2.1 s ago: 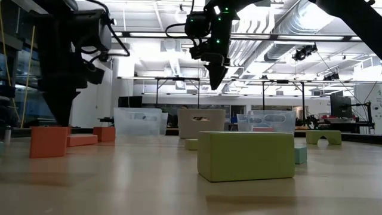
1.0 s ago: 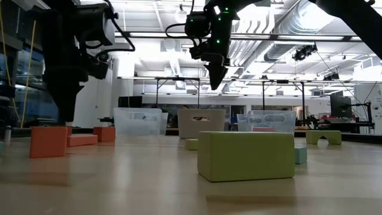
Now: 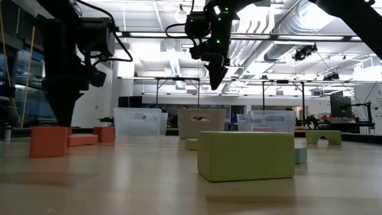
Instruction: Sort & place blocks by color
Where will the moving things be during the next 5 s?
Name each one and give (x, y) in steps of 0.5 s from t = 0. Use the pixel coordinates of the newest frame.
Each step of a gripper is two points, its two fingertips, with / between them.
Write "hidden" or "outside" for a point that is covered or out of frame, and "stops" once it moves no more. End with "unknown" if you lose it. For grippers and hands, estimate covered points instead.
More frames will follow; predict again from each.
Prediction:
small red block: (64, 134) hidden hidden hidden (103, 90) (132, 47) (161, 7) hidden hidden hidden hidden
robot's left gripper: (64, 126)/(67, 129) (59, 132)/(61, 136) (66, 134)/(67, 136) (74, 128)/(75, 129) (115, 88)/(116, 86) (137, 46)/(139, 41) (167, 3)/outside outside outside stops
robot's right gripper: (213, 90)/(215, 89) (213, 90)/(215, 89) (213, 90)/(215, 89) (211, 90)/(212, 89) (209, 84)/(211, 84) (211, 35)/(215, 41) (217, 1)/(218, 10) outside outside outside outside

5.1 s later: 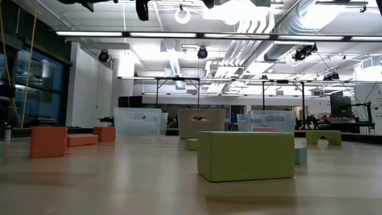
small red block: hidden hidden hidden hidden hidden hidden (223, 47) (240, 76) (253, 104) (261, 119) (263, 127)
robot's left gripper: outside outside outside outside outside outside outside outside (167, 5)/outside stops
robot's right gripper: outside outside outside outside outside (176, 1)/(178, 9) (216, 46)/(219, 48) (237, 83)/(241, 83) (251, 108)/(255, 108) (259, 119)/(263, 119) (255, 116)/(263, 117)

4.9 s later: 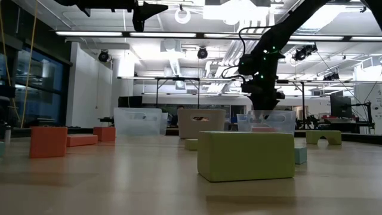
green arch block: (324, 137) (324, 137) (324, 137) (324, 137) (324, 137) (324, 137) (324, 137) (306, 125) (259, 93) (219, 67) (203, 76)
robot's right gripper: (256, 118)/(264, 119) (252, 91)/(260, 93) (270, 70)/(277, 74) (310, 94)/(313, 98) (321, 111)/(318, 113) (323, 127)/(318, 127) (325, 140)/(320, 138) (324, 139)/(322, 138) (269, 103)/(270, 104) (210, 61)/(213, 64) (194, 70)/(199, 72)

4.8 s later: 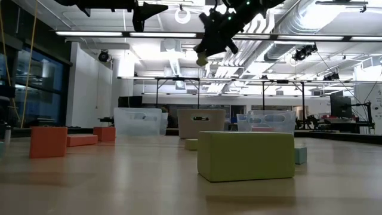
green arch block: (202, 58) (205, 103) hidden hidden hidden hidden hidden hidden hidden hidden hidden
robot's left gripper: (167, 6)/outside (168, 6)/outside (167, 9)/outside (167, 11)/outside (165, 24)/(165, 11) (162, 25)/(162, 13) (137, 39)/(137, 21) (107, 59)/(117, 43) (57, 76)/(73, 64) (17, 98)/(39, 88) outside/(1, 111)
robot's right gripper: (197, 54)/(201, 56) (198, 98)/(202, 100) (199, 110)/(205, 113) (196, 108)/(204, 112) (187, 80)/(196, 86) (192, 43)/(201, 48) (200, 42)/(209, 45) (202, 43)/(210, 46) stops

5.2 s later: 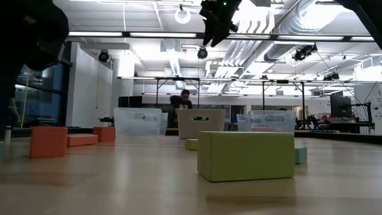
flat light blue block: (1, 149) (1, 150) hidden hidden (20, 107) (102, 66) (123, 76) (140, 87) (140, 102) (142, 114) (142, 120)
robot's left gripper: outside outside outside outside outside/(6, 105) (109, 71)/(114, 68) (140, 74)/(144, 72) (143, 86)/(145, 85) (143, 100)/(145, 100) (147, 105)/(149, 105) (145, 105)/(150, 105)
robot's right gripper: (204, 45)/(211, 47) (205, 46)/(212, 48) (204, 45)/(211, 47) (203, 45)/(210, 46) (203, 44)/(210, 46) (203, 44)/(210, 46) (204, 45)/(212, 48) (205, 40)/(215, 44) (221, 36)/(233, 40) (228, 43)/(241, 47) (221, 38)/(233, 46)

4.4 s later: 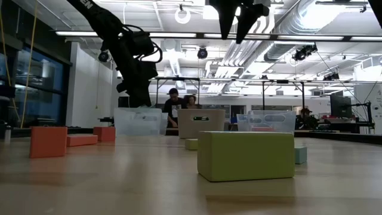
flat light blue block: (142, 112) (142, 118) (142, 125) (142, 128) stops
flat green block: (200, 145) (200, 145) (200, 145) (200, 145) (200, 145) (200, 145) (200, 145) (199, 145) (193, 135) (179, 103) (182, 86)
robot's left gripper: (146, 106)/(148, 105) (146, 105)/(150, 104) (143, 95)/(147, 93) (133, 61)/(139, 57) (118, 48)/(126, 41) stops
robot's right gripper: (225, 40)/(238, 44) (224, 40)/(236, 47) (217, 33)/(225, 45) (220, 62)/(216, 73) (217, 101)/(209, 106) (217, 126)/(206, 126) (222, 143)/(211, 141) (217, 149)/(211, 148) (208, 138)/(204, 138) (187, 110)/(187, 109) (184, 83)/(186, 83)

